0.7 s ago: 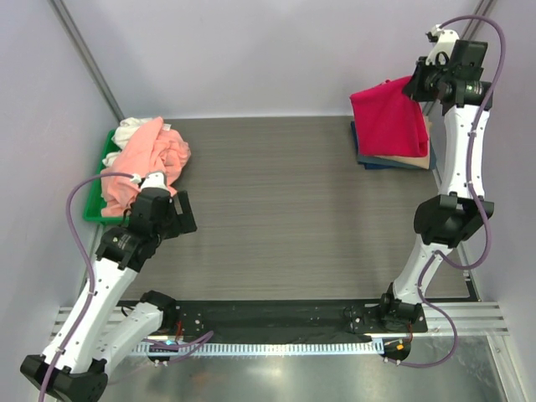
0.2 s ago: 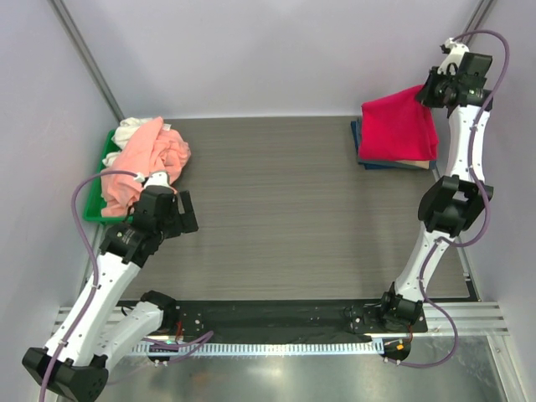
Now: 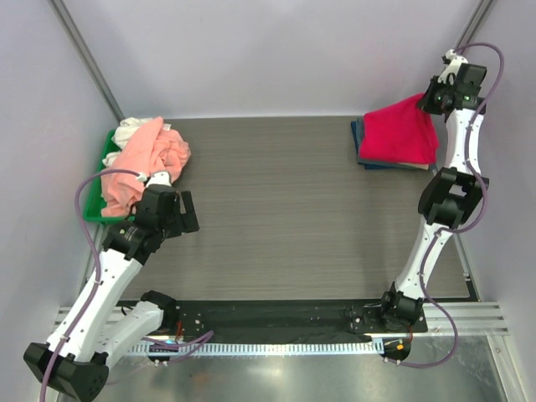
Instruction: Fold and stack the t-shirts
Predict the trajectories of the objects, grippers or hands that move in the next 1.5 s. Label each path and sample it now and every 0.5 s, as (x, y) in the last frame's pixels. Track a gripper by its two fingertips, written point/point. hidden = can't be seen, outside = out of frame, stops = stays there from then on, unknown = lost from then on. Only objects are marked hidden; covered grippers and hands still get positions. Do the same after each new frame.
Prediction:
robot's right gripper: (417, 104)/(418, 104) (410, 120)/(424, 124) (444, 88)/(471, 103) (317, 136)/(342, 141)

